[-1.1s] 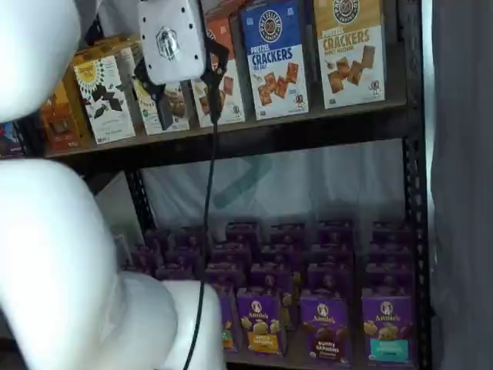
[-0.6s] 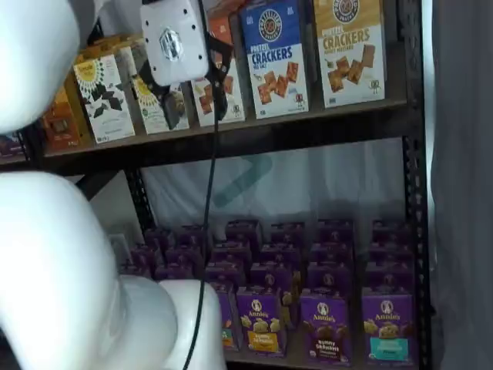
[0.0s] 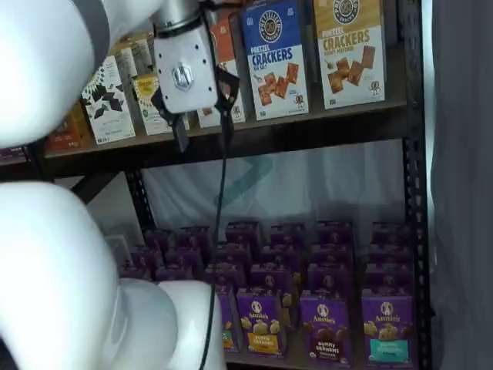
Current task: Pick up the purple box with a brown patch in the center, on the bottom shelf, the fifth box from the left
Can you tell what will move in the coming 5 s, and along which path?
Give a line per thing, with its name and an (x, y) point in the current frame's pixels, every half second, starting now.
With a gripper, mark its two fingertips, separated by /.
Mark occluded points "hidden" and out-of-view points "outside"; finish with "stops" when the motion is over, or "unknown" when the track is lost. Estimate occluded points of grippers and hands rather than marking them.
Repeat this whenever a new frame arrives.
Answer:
gripper: (184, 143)/(227, 137) (200, 172)/(241, 168) (217, 210)/(256, 207) (223, 244)/(260, 243) (229, 266)/(265, 266) (236, 286)/(271, 288) (244, 300)/(278, 302) (249, 306)/(281, 307) (251, 303)/(282, 304) (264, 301)/(294, 301) (280, 300)/(310, 300)

